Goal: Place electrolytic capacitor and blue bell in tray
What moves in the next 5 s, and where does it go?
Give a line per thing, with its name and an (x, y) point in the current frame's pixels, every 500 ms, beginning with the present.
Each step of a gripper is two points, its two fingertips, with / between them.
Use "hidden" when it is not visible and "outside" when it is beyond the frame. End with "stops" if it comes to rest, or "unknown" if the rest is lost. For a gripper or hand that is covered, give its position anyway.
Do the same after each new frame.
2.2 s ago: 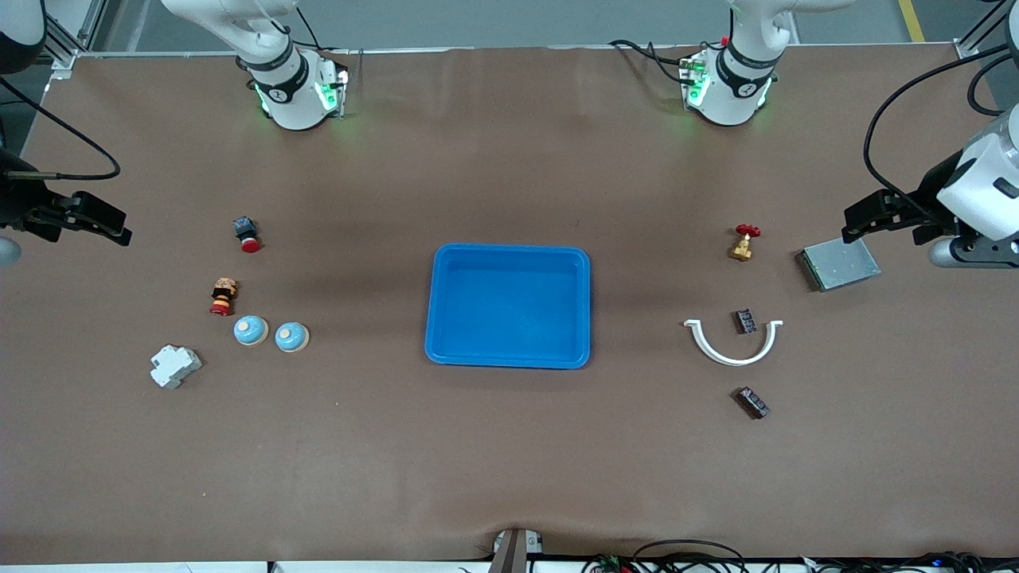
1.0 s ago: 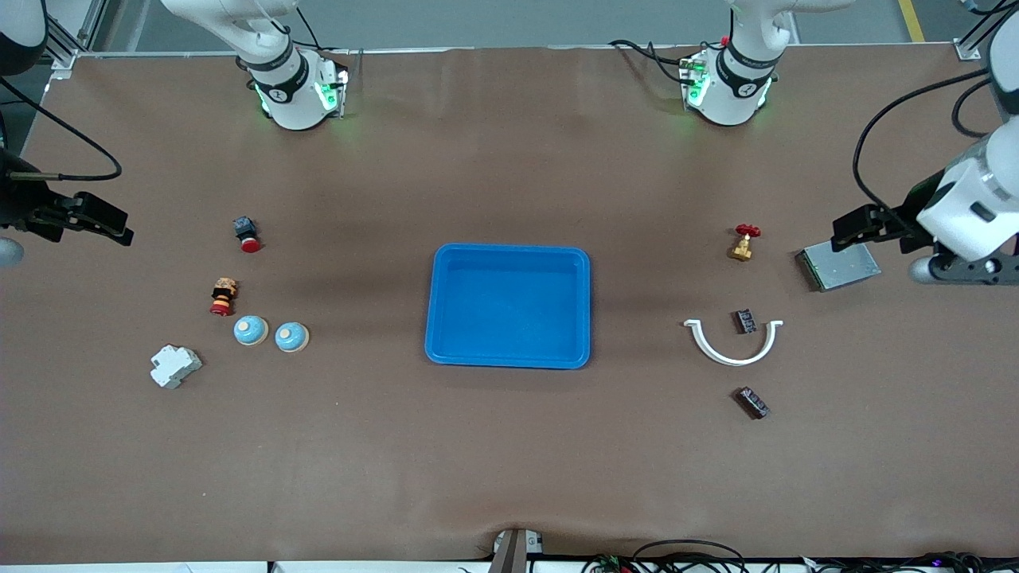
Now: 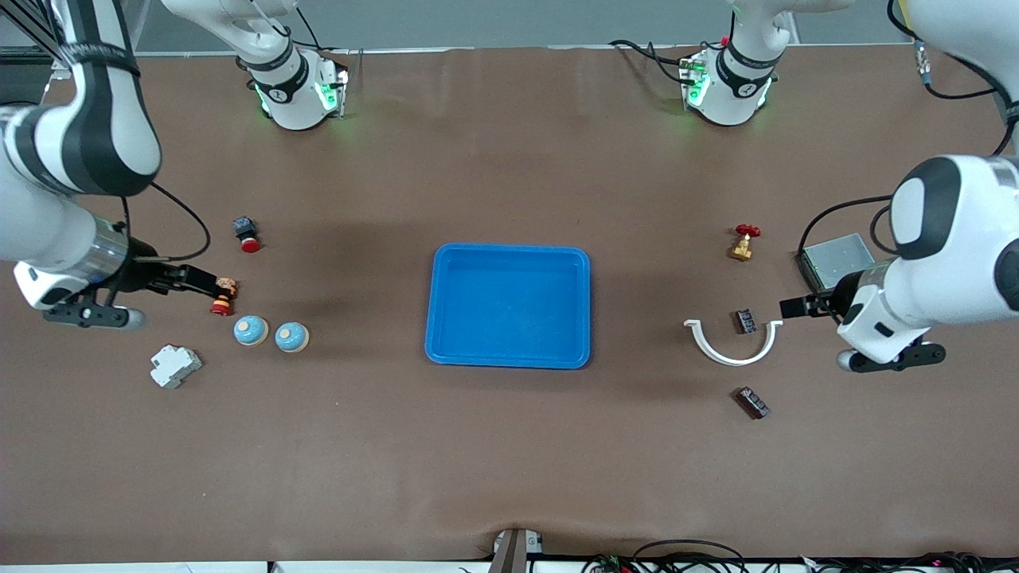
blue bell: (291, 336) (291, 336) (291, 336) (291, 336) (291, 336) (291, 337) (299, 325) (358, 302) (399, 296) (429, 296) (459, 296)
black electrolytic capacitor: (744, 320) (744, 320) (744, 320) (744, 320) (744, 320) (744, 320) (742, 321) (741, 323) (704, 321) (656, 317) (609, 314)
robot's left gripper: (784, 311)/(836, 304) (750, 331)/(795, 320) (729, 322)/(771, 311) (725, 320)/(766, 309) (723, 322)/(763, 311) (722, 321)/(761, 310) (728, 321)/(761, 311) (736, 319)/(750, 314) (741, 325)/(755, 320) (711, 325)/(725, 316) (616, 305)/(628, 293)
robot's right gripper: (170, 290)/(217, 293) (210, 312)/(253, 315) (235, 324)/(275, 327) (262, 331)/(301, 335) (271, 334)/(310, 337) (279, 337)/(305, 339) (283, 323)/(310, 325) (344, 297)/(372, 302) (402, 276)/(430, 283) (440, 277)/(466, 285) (451, 288)/(476, 296)

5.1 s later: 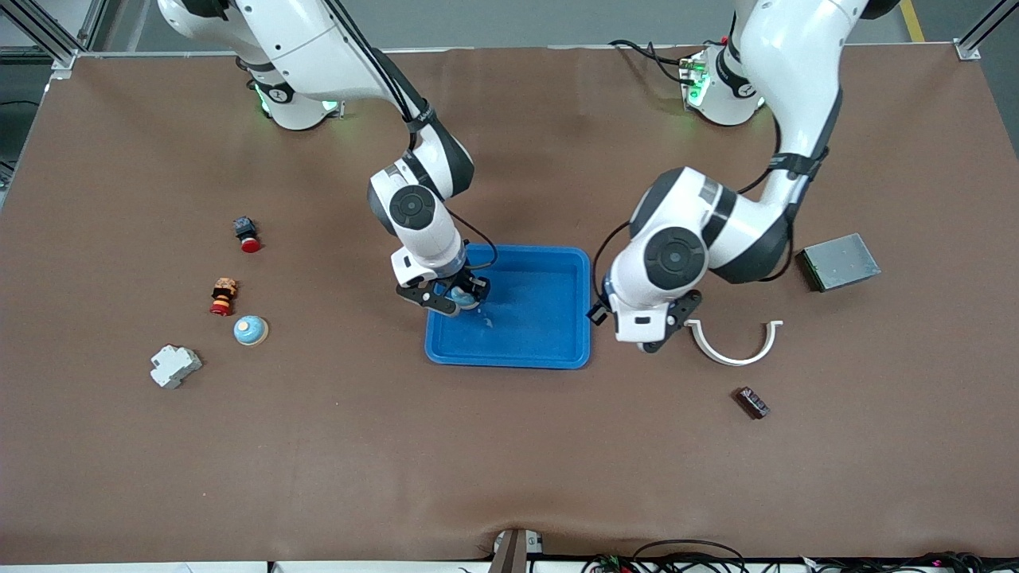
black electrolytic capacitor: (599, 314) (569, 322) (553, 322) (545, 319) (539, 315) (535, 312) hidden hidden hidden (543, 299) (543, 299)
robot's left gripper: (602, 304)/(613, 292) (566, 317)/(575, 304) (554, 319)/(562, 305) (544, 309)/(552, 296) (543, 306)/(550, 293) (537, 299)/(545, 287) (532, 295)/(540, 282) (530, 305)/(548, 278) (536, 305)/(563, 272) (606, 302)/(647, 276) (720, 350)/(763, 328)
robot's right gripper: (453, 288)/(478, 297) (460, 290)/(484, 298) (456, 280)/(492, 293) (380, 301)/(425, 308) (258, 347)/(304, 338) (221, 360)/(264, 345) (221, 351)/(261, 336) (231, 340)/(270, 325) (230, 340)/(269, 325) (230, 336)/(269, 321) (237, 335)/(264, 325)

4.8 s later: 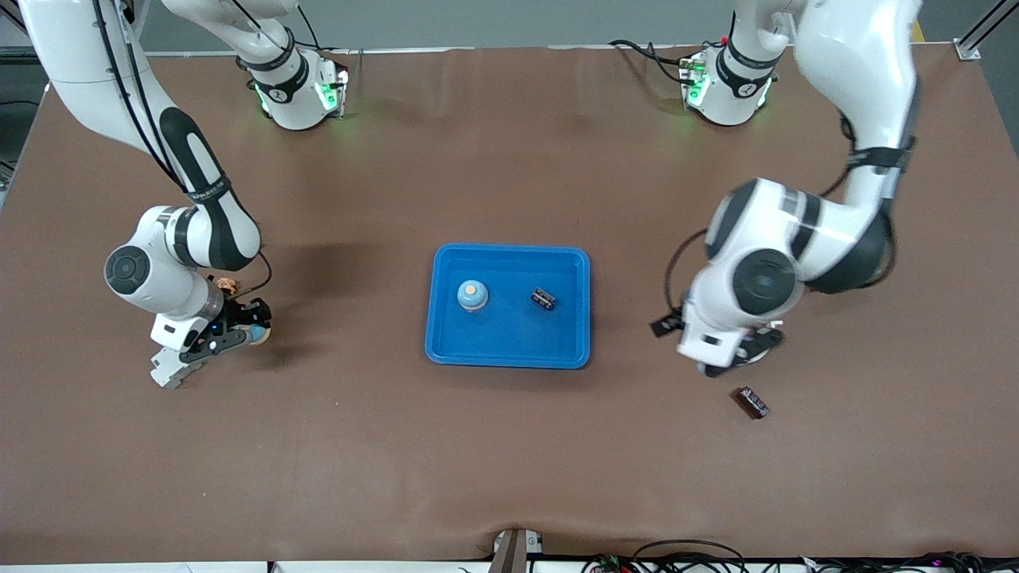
blue bell: (253, 329) (257, 329) (290, 328) (389, 319) (437, 326) (460, 333) stops
black electrolytic capacitor: (752, 403) (752, 403) (752, 403) (752, 403) (752, 403) (752, 403) (754, 405) (753, 399) (744, 385) (658, 364) (599, 354)
robot's left gripper: (663, 323)/(706, 301) (741, 370)/(782, 347) (758, 393)/(793, 367) (757, 414)/(784, 383) (746, 422)/(771, 390) (742, 424)/(766, 394) (752, 417)/(761, 405) (771, 417)/(780, 405) (751, 399)/(760, 386) (664, 377)/(671, 362) (597, 367)/(604, 352)
robot's right gripper: (236, 335)/(266, 323) (241, 335)/(268, 325) (275, 330)/(305, 326) (375, 316)/(405, 318) (435, 322)/(464, 327) (443, 329)/(471, 335) (449, 334)/(475, 341) (454, 334)/(481, 341) (447, 333)/(487, 343) (425, 326)/(469, 337) (366, 332)/(414, 341)

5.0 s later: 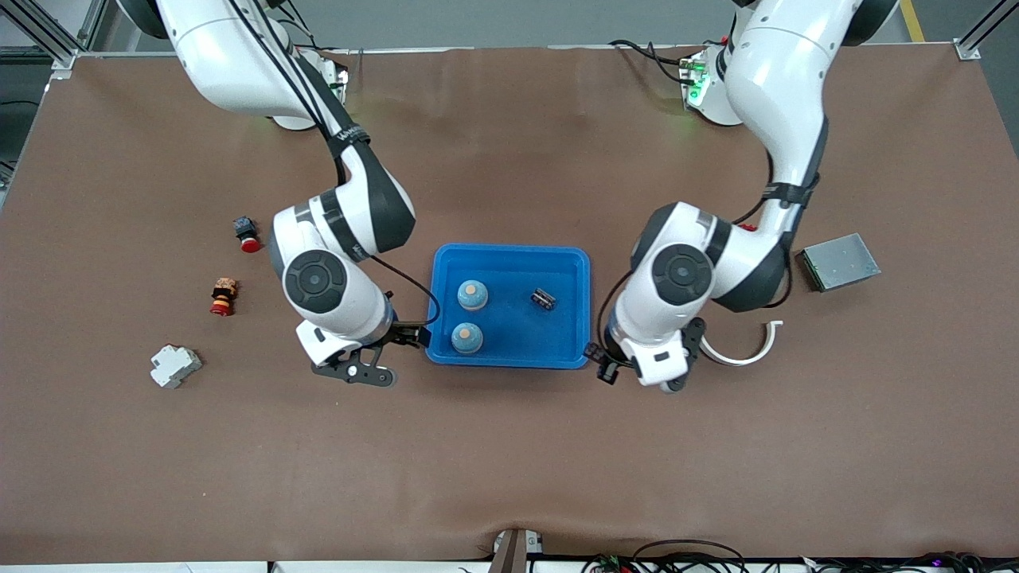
black electrolytic capacitor: (600, 355) (577, 347) (554, 340) (540, 335) stops
robot's left gripper: (602, 368)/(609, 353) (565, 354)/(571, 340) (548, 349)/(555, 335) (541, 347)/(548, 334) (539, 344)/(545, 331) (541, 342)/(547, 329) (539, 347)/(550, 325) (538, 350)/(557, 313) (576, 340)/(601, 302) (645, 312)/(683, 278) (730, 266)/(776, 245)
robot's right gripper: (369, 334)/(416, 342) (324, 320)/(375, 329) (264, 310)/(316, 319) (194, 313)/(246, 319) (132, 288)/(185, 289) (122, 250)/(176, 249) (115, 219)/(172, 219) (104, 209)/(160, 209) (95, 203)/(153, 205) (61, 203)/(123, 205) (64, 225)/(125, 227)

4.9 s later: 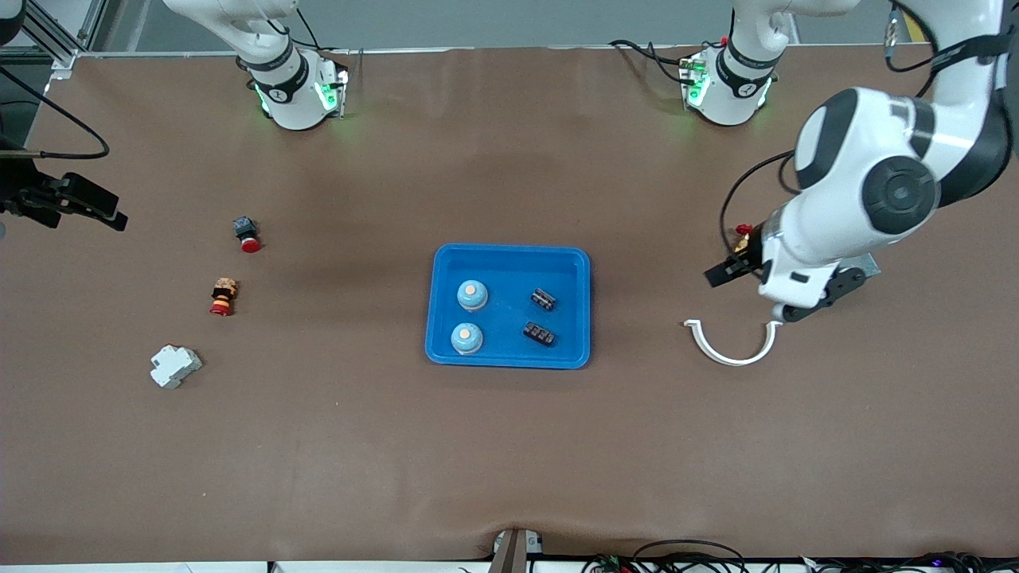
robot's left gripper: (715, 275)/(760, 250) (763, 246)/(813, 235) (766, 245)/(815, 237) (753, 236)/(801, 230) (760, 237)/(809, 233) (792, 254)/(850, 251) (813, 266)/(876, 264) (833, 274)/(899, 273) (811, 244)/(874, 243) (806, 233)/(867, 231) (812, 240)/(874, 238)
robot's right gripper: (62, 222)/(123, 225) (63, 225)/(124, 227) (62, 226)/(124, 228) (58, 227)/(119, 230) (61, 237)/(122, 240) (54, 245)/(116, 248) stops

